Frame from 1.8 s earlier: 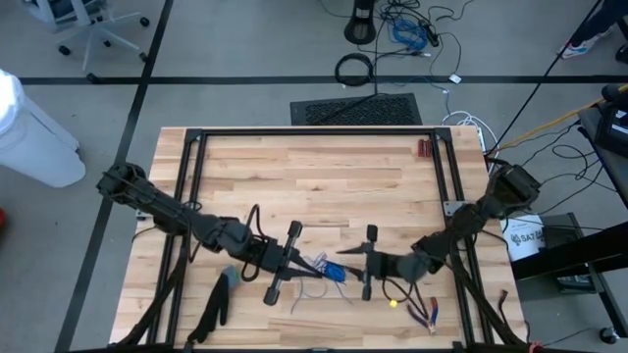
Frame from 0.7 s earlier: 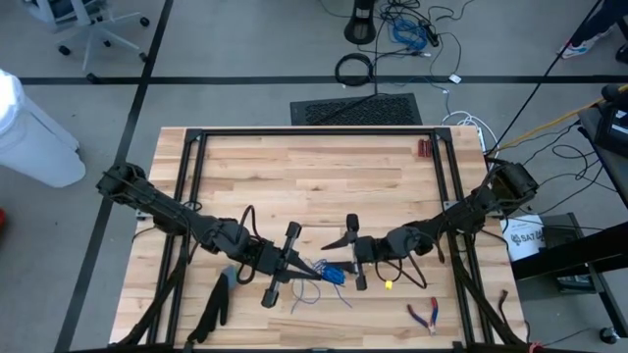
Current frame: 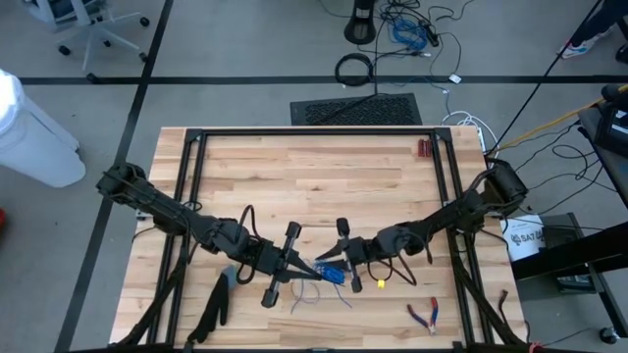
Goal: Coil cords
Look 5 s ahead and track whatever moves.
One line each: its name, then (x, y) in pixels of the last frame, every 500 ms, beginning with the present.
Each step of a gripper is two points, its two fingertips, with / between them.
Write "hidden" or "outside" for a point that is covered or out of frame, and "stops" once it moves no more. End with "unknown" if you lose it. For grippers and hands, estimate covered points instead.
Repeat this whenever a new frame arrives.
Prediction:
spool of blue wire: (333, 274) (321, 261) (304, 246) (287, 231) (293, 239) (304, 250) (306, 253) stops
robot's left gripper: (320, 278)/(320, 278) (309, 267)/(309, 267) (283, 257)/(283, 257) (277, 242)/(277, 242) (282, 247)/(282, 247) (294, 260)/(294, 260) (296, 260)/(296, 260) (300, 263)/(300, 263) (301, 262)/(301, 262) (298, 266)/(298, 266) (297, 265)/(297, 265)
robot's right gripper: (315, 265)/(315, 261) (323, 268)/(323, 268) (345, 282)/(345, 282) (387, 286)/(387, 286) (412, 295)/(412, 294) (400, 295)/(399, 286) (336, 287)/(336, 274) (302, 274)/(302, 262) (287, 283)/(286, 273) (297, 287)/(297, 287) (324, 281)/(324, 280)

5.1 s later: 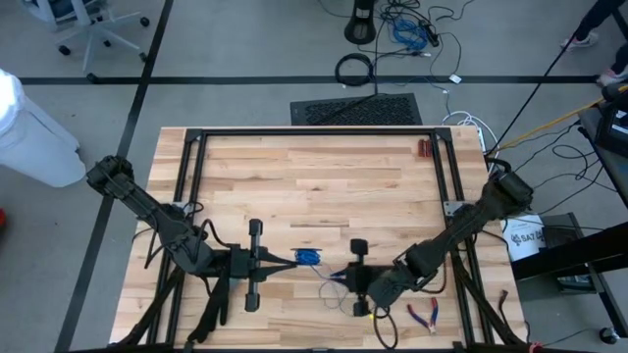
spool of blue wire: (307, 257) (307, 263) (308, 264) (308, 265) (307, 268) (306, 271) (308, 278) (309, 286) (314, 289) (316, 296) (318, 302)
robot's left gripper: (297, 265)/(297, 265) (296, 271)/(296, 271) (297, 270)/(297, 270) (298, 271)/(298, 271) (297, 273)/(297, 273) (295, 277)/(295, 277) (289, 294)/(289, 294) (295, 287)/(295, 287) (303, 293)/(303, 293) (306, 300)/(306, 300) (306, 302)/(306, 302)
robot's right gripper: (331, 278)/(331, 277) (346, 278)/(347, 272) (330, 291)/(328, 279) (311, 299)/(309, 288) (303, 302)/(302, 293) (307, 303)/(307, 303) (337, 304)/(337, 304) (348, 297)/(348, 297) (335, 278)/(335, 278) (323, 281)/(323, 281) (309, 280)/(309, 280)

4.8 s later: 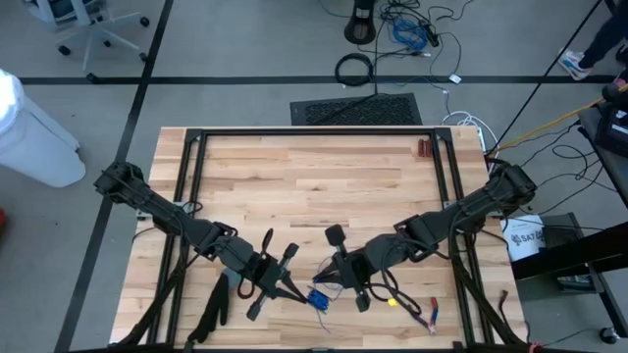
spool of blue wire: (318, 300) (318, 304) (318, 308) (317, 309) (316, 310) (311, 315) (309, 317) (309, 317) (308, 317) (307, 317) (311, 309)
robot's left gripper: (306, 301)/(306, 301) (306, 302)/(306, 302) (306, 304)/(306, 304) (305, 305)/(305, 305) (302, 309)/(302, 309) (297, 313)/(297, 313) (295, 316)/(295, 316) (295, 315)/(295, 315) (295, 315)/(295, 315) (292, 317)/(292, 317) (297, 308)/(297, 308)
robot's right gripper: (313, 281)/(313, 281) (305, 287)/(305, 287) (305, 295)/(303, 292) (307, 293)/(302, 285) (309, 285)/(303, 277) (302, 301)/(296, 294) (302, 293)/(297, 287) (316, 302)/(309, 291) (307, 293)/(305, 290) (293, 294)/(293, 294) (293, 307)/(293, 307)

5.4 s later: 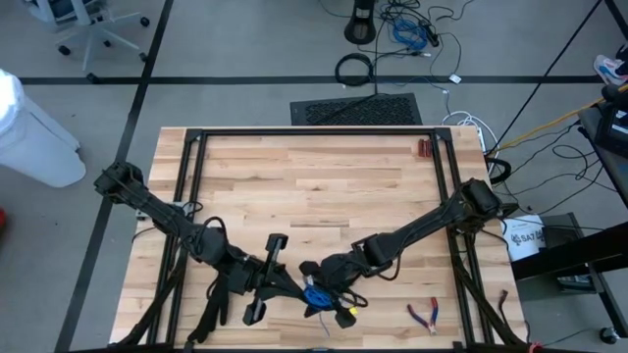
robot's left gripper: (304, 295)/(304, 295) (299, 300)/(299, 300) (295, 306)/(295, 306) (297, 300)/(297, 300) stops
robot's right gripper: (306, 318)/(306, 318) (314, 308)/(313, 306) (333, 288)/(328, 274) (317, 273)/(318, 257) (305, 280)/(312, 264) (335, 287)/(339, 272) (320, 292)/(326, 274) (297, 274)/(302, 259) (297, 266)/(299, 262) (293, 273)/(293, 273) (289, 283)/(289, 283)

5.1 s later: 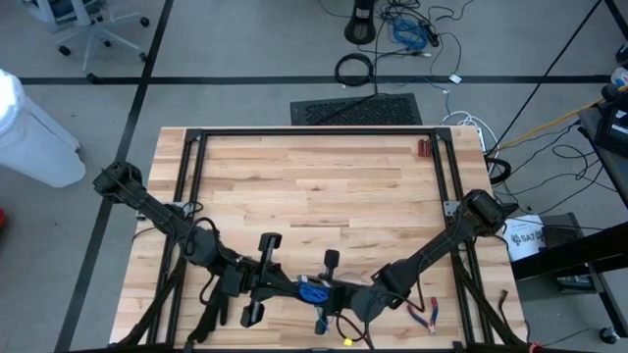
spool of blue wire: (314, 292) (317, 289) (319, 287) (318, 288) (318, 291) (313, 301) (312, 303) (312, 305) (313, 302) (314, 298) (309, 305)
robot's left gripper: (299, 295)/(299, 295) (302, 292)/(302, 292) (305, 290)/(305, 290) (305, 290)/(305, 290) (305, 294)/(305, 294) (300, 303)/(300, 303) (300, 305)/(300, 305) (298, 307)/(298, 307) (298, 308)/(298, 308) (302, 299)/(302, 299) (296, 310)/(296, 310)
robot's right gripper: (291, 284)/(291, 284) (305, 295)/(305, 295) (327, 294)/(327, 294) (359, 306)/(359, 300) (338, 314)/(341, 304) (339, 306)/(342, 293) (332, 296)/(335, 284) (330, 287)/(332, 283) (342, 296)/(342, 296) (354, 317)/(354, 317) (364, 301)/(364, 301)

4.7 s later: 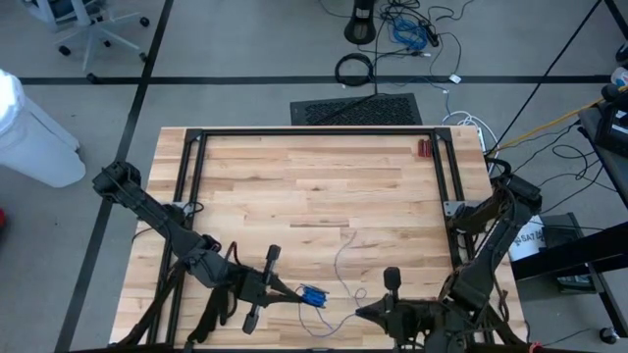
spool of blue wire: (314, 296) (308, 306) (312, 297) (315, 299) (320, 306) (321, 312) (318, 321) (317, 321) (318, 319) (318, 317) (321, 305)
robot's left gripper: (301, 301)/(301, 301) (294, 312)/(294, 312) (299, 303)/(299, 303) (301, 308)/(301, 308) (309, 309)/(309, 309) (309, 313)/(309, 313) (305, 321)/(305, 321) (292, 338)/(292, 338) (296, 332)/(296, 332) (304, 318)/(304, 318) (312, 299)/(312, 299)
robot's right gripper: (356, 312)/(356, 312) (366, 298)/(366, 298) (371, 302)/(371, 302) (357, 300)/(357, 300) (330, 294)/(330, 294) (313, 286)/(313, 286) (308, 289)/(308, 289) (307, 299)/(307, 299) (322, 312)/(322, 312) (340, 322)/(340, 322) (348, 314)/(348, 314)

